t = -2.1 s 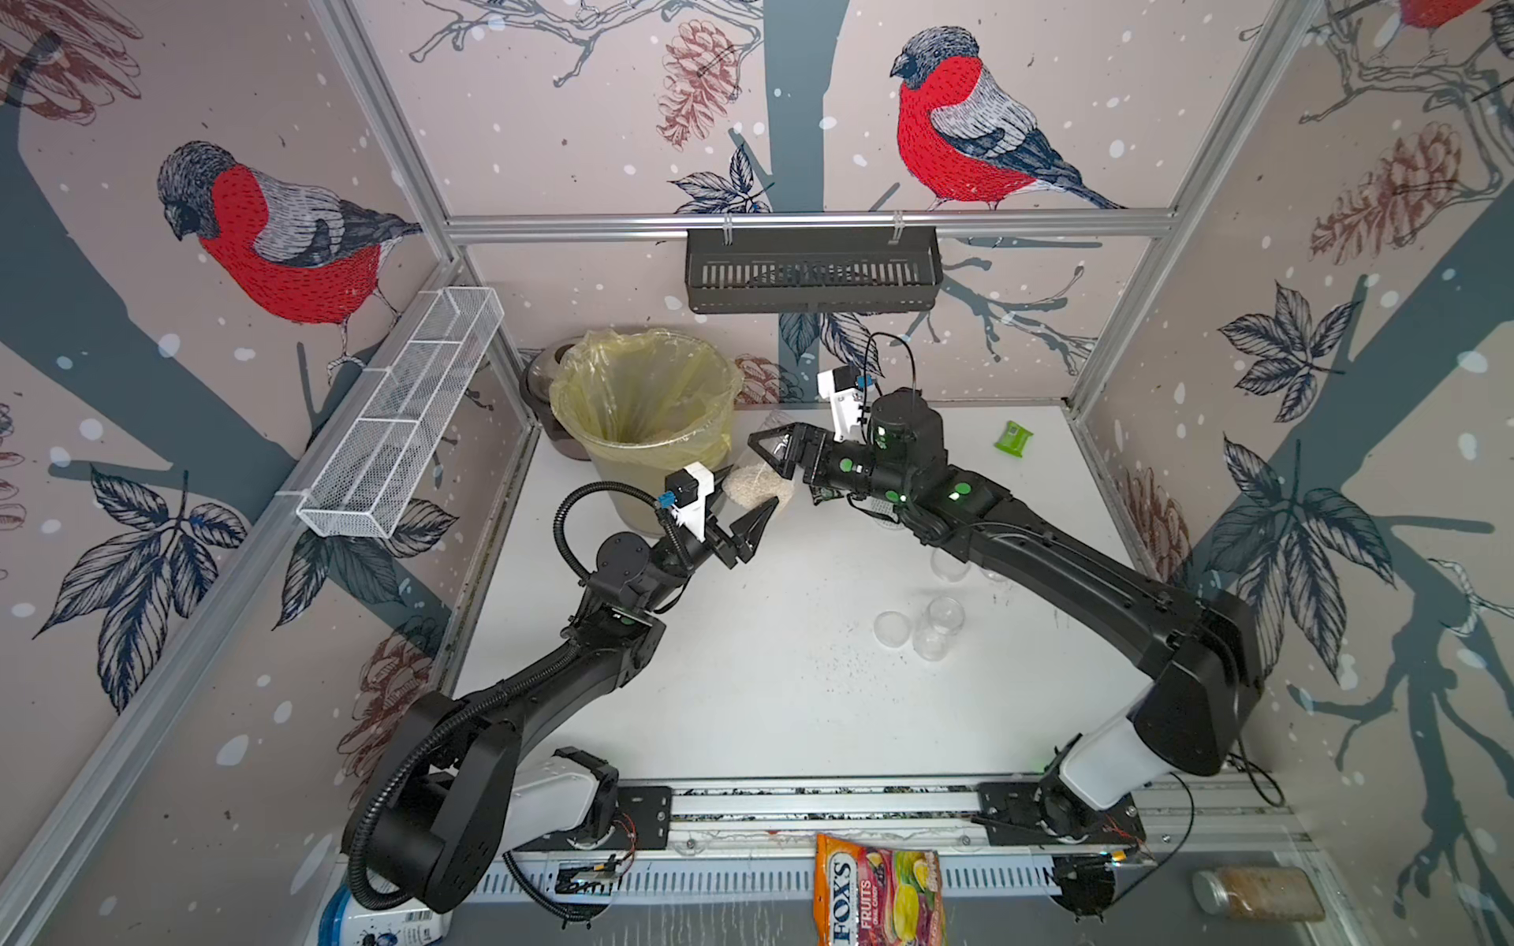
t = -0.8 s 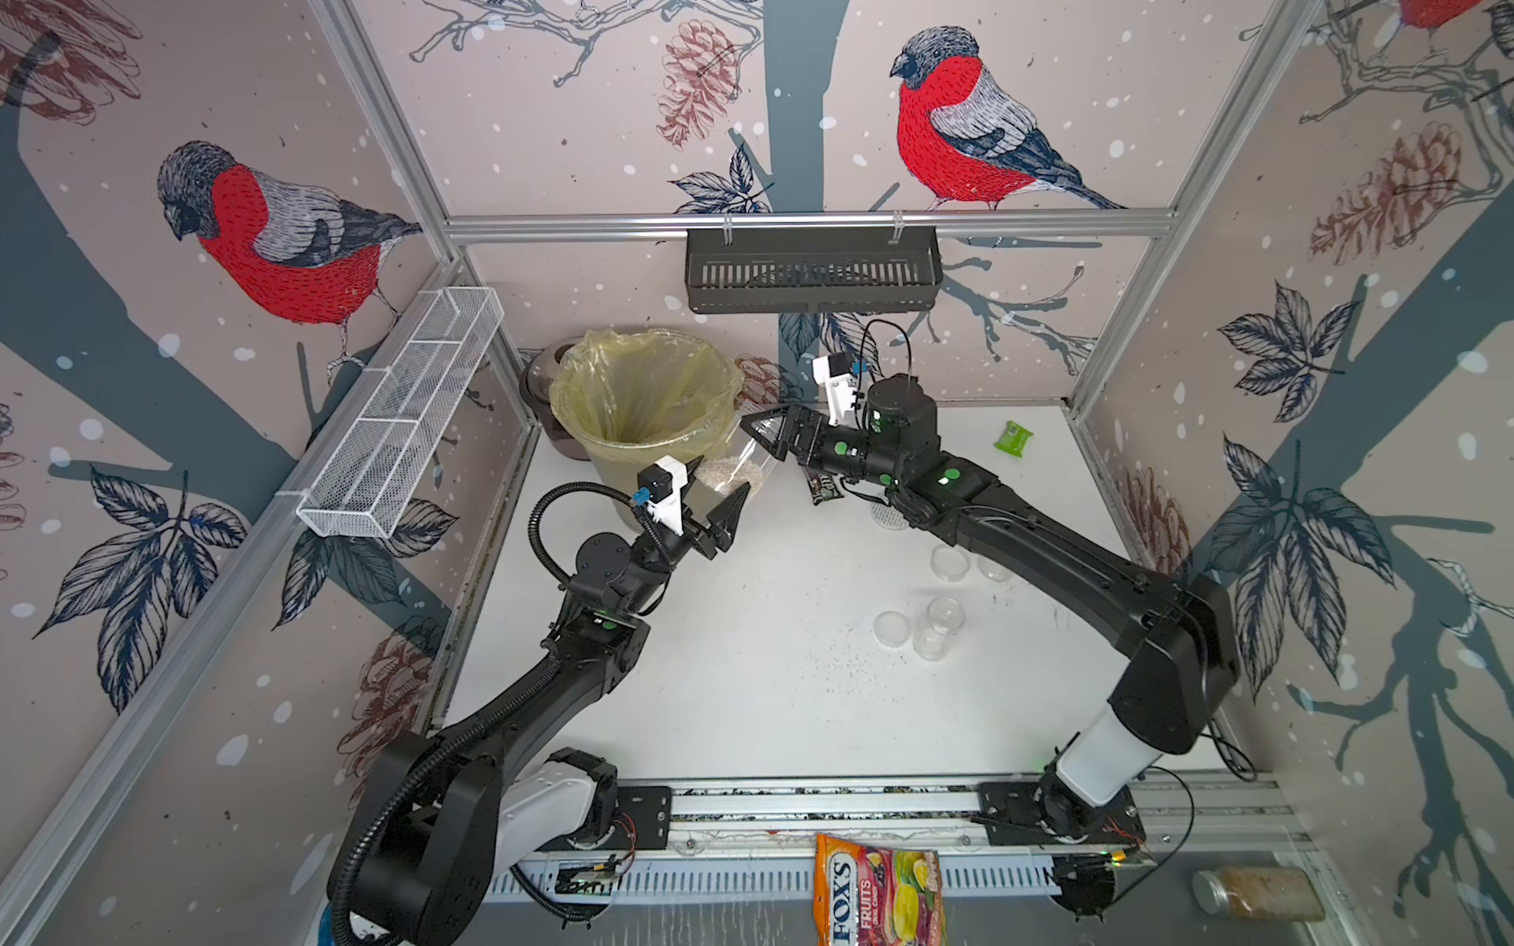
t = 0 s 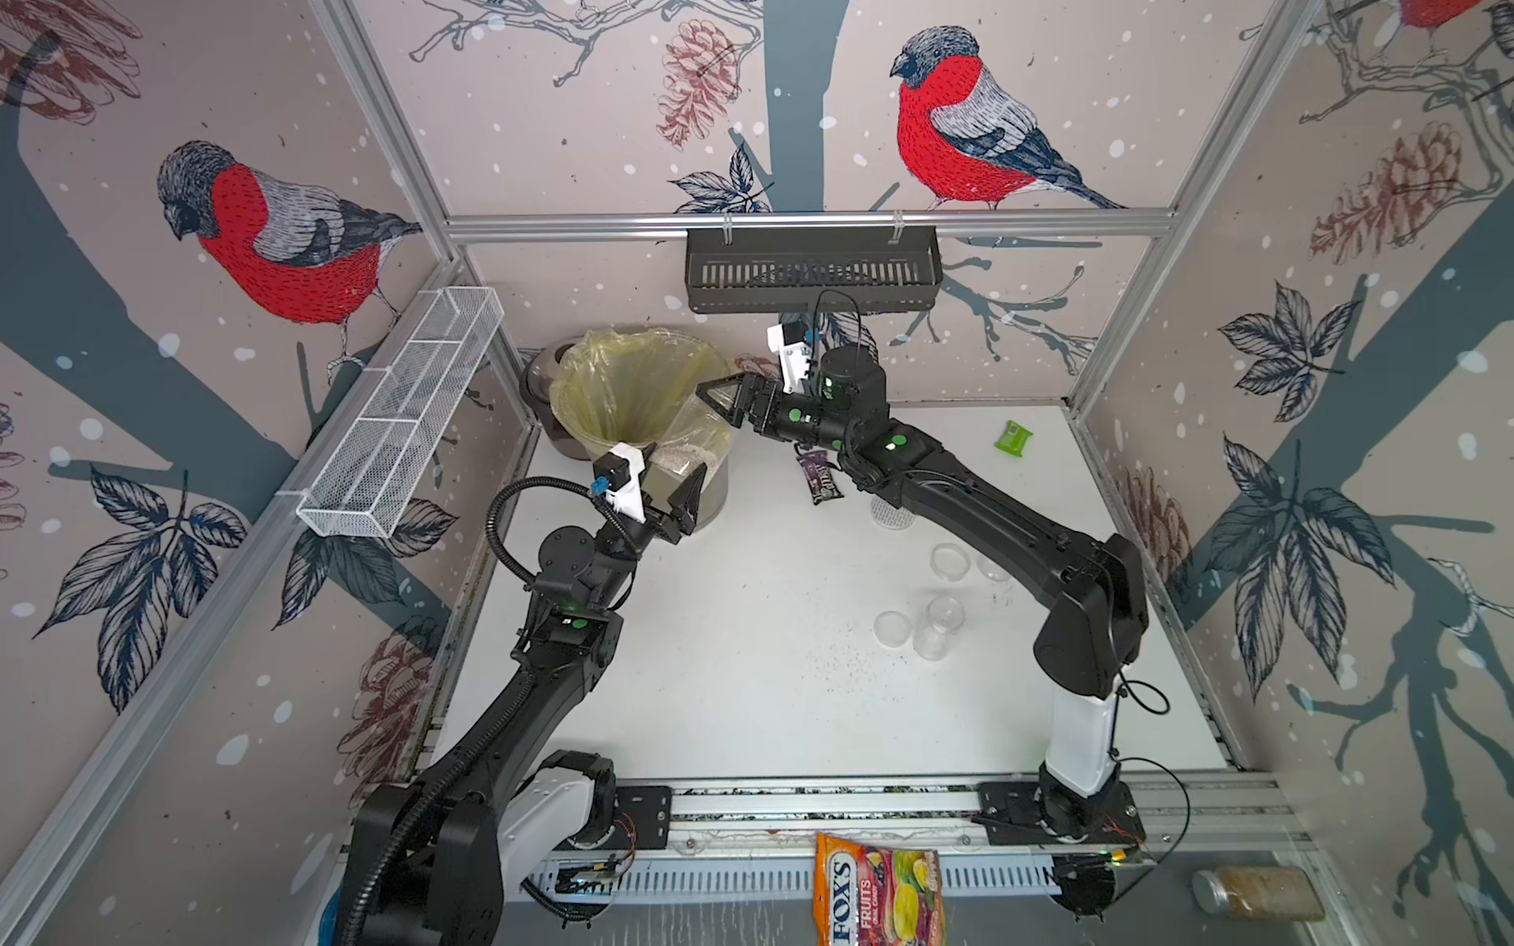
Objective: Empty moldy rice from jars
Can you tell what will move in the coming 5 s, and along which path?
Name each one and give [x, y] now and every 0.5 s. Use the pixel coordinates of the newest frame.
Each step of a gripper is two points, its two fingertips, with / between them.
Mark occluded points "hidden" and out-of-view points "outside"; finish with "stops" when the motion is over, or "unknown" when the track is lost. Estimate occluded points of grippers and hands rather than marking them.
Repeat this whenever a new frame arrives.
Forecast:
clear jar with rice: [688, 440] [674, 428] [643, 407] [648, 390] [648, 376] [643, 369] [643, 378] [647, 390] [643, 401] stops
robot's left gripper: [658, 446]/[702, 464] [646, 438]/[692, 454] [613, 410]/[660, 422] [612, 396]/[660, 409] [608, 379]/[656, 393] [601, 366]/[648, 382] [600, 368]/[644, 387] [609, 375]/[650, 394] [620, 388]/[658, 409] stops
robot's right gripper: [697, 390]/[730, 403] [679, 379]/[712, 392] [654, 368]/[686, 378] [672, 342]/[702, 353] [707, 338]/[740, 351] [760, 348]/[792, 360] [806, 367]/[835, 380] [816, 374]/[844, 387] stops

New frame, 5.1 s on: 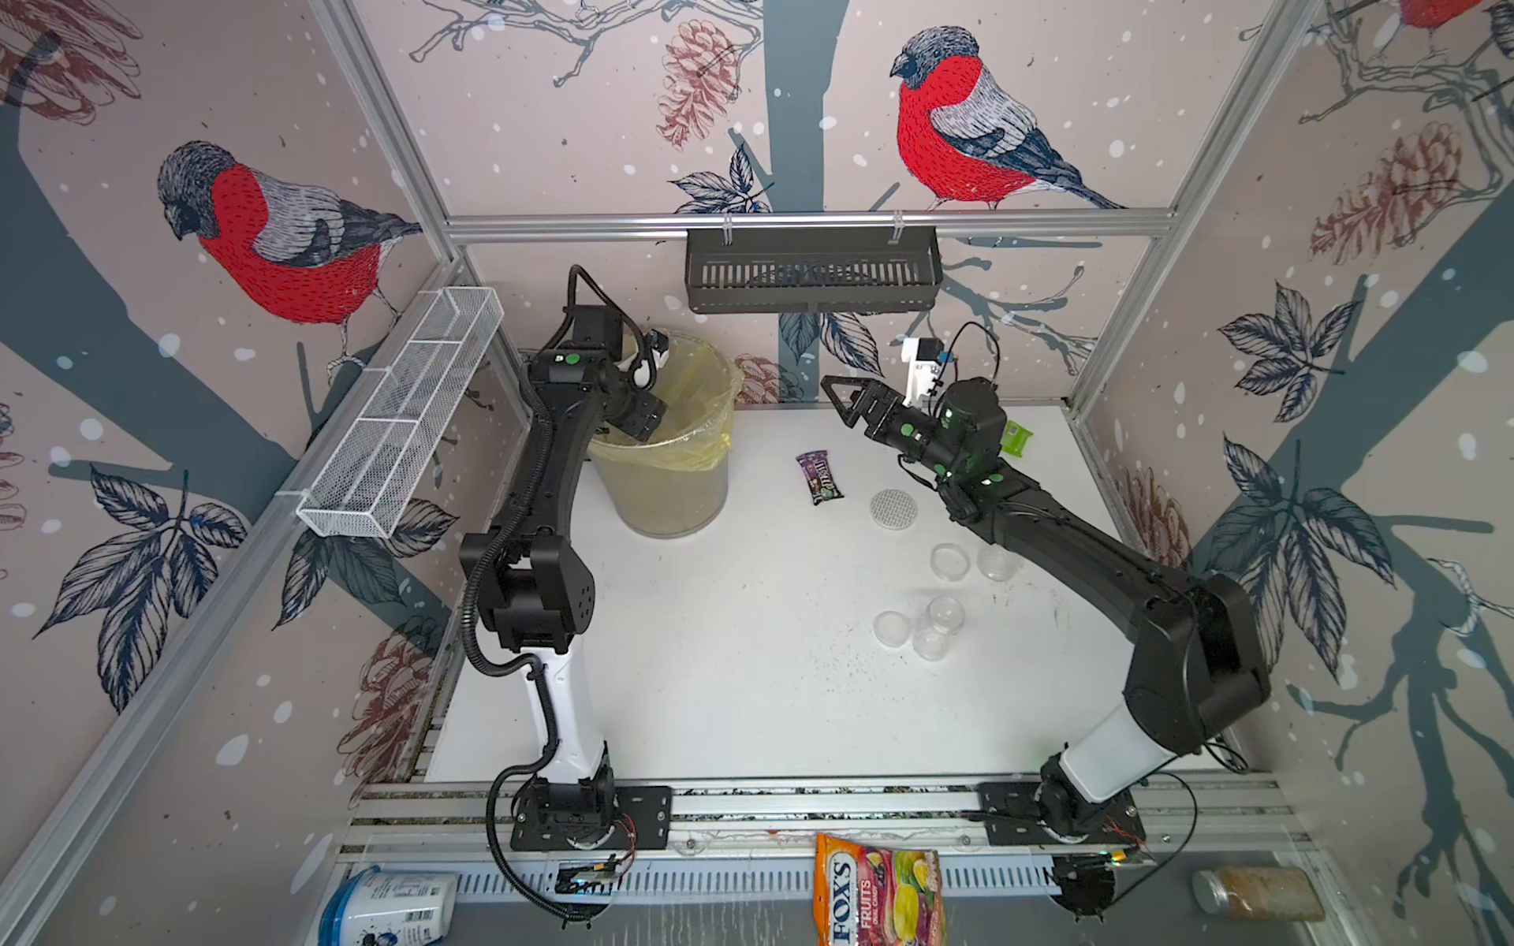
clear jar with rice: [636, 407] [632, 393] [641, 371] [658, 374] [672, 385] [677, 388] [697, 394] [732, 388] [830, 382] [920, 428] [947, 466]
robot's left gripper: [620, 401]/[657, 423] [601, 376]/[642, 397] [597, 351]/[644, 372] [610, 363]/[656, 384] [623, 375]/[667, 397] [631, 375]/[674, 398] [653, 386]/[692, 411] [671, 380]/[711, 405] [706, 365]/[756, 401] [699, 388]/[752, 419] [712, 432]/[765, 462]
robot's right gripper: [825, 380]/[852, 394] [818, 379]/[845, 392] [807, 384]/[833, 390] [769, 380]/[778, 377] [723, 375]/[726, 372] [708, 389]/[708, 384] [710, 395]/[706, 392] [729, 384]/[729, 383] [833, 373]/[834, 372] [913, 423]/[916, 423] [934, 476]/[938, 476]

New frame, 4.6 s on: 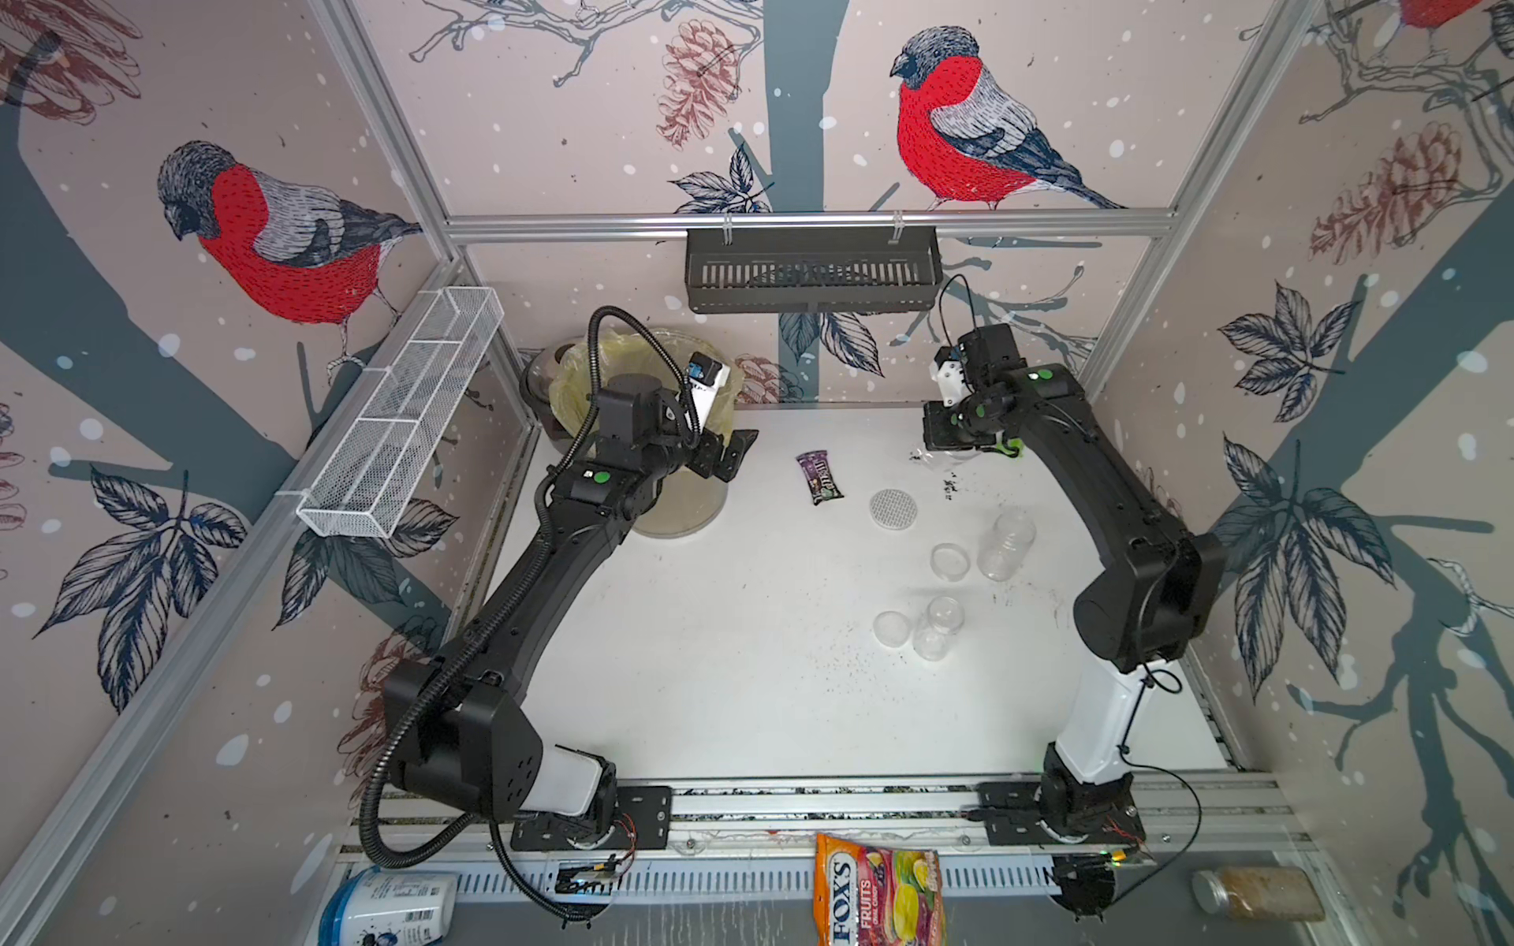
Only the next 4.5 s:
clear jar with rice: [944, 440] [948, 475] stops
robot's left gripper: [702, 402]/[755, 434] [709, 452]/[764, 480] [669, 488]/[729, 502] [651, 498]/[713, 508] [626, 515]/[690, 515] [578, 548]/[640, 532] [566, 566]/[626, 551] [580, 542]/[639, 531] stops
robot's right gripper: [925, 439]/[929, 439] [930, 477]/[933, 477] [918, 481]/[926, 481] [908, 473]/[942, 473] [923, 443]/[980, 442] [1009, 492]/[1077, 505] [1030, 531]/[1094, 552] [1030, 529]/[1093, 551] [1027, 523]/[1089, 543] [1003, 518]/[1065, 529]

